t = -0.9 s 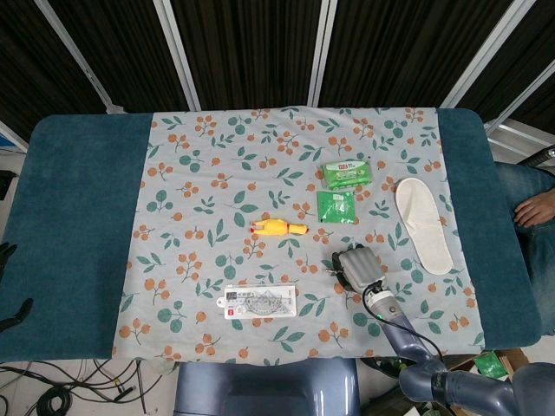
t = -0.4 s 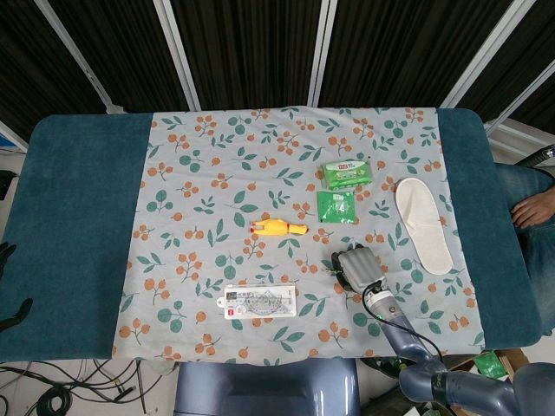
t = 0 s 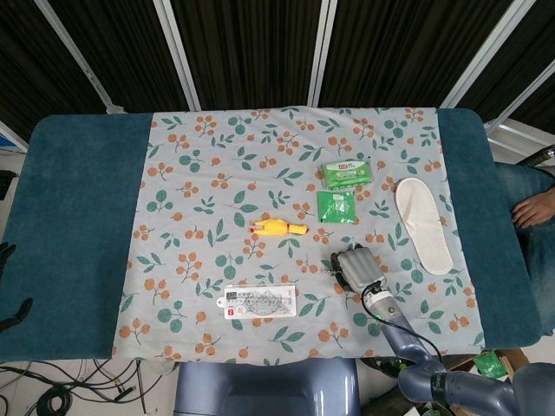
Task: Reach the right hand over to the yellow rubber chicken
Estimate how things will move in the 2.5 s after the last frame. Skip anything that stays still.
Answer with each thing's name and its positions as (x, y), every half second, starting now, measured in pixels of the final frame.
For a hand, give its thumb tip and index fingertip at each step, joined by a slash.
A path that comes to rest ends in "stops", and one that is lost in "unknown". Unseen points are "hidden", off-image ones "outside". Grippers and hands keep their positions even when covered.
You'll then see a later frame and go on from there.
right robot hand: (338, 268)/(335, 257) (340, 265)/(337, 252) (348, 254)/(341, 239) (335, 236)/(323, 218) (310, 232)/(296, 218) (293, 231)/(279, 217)

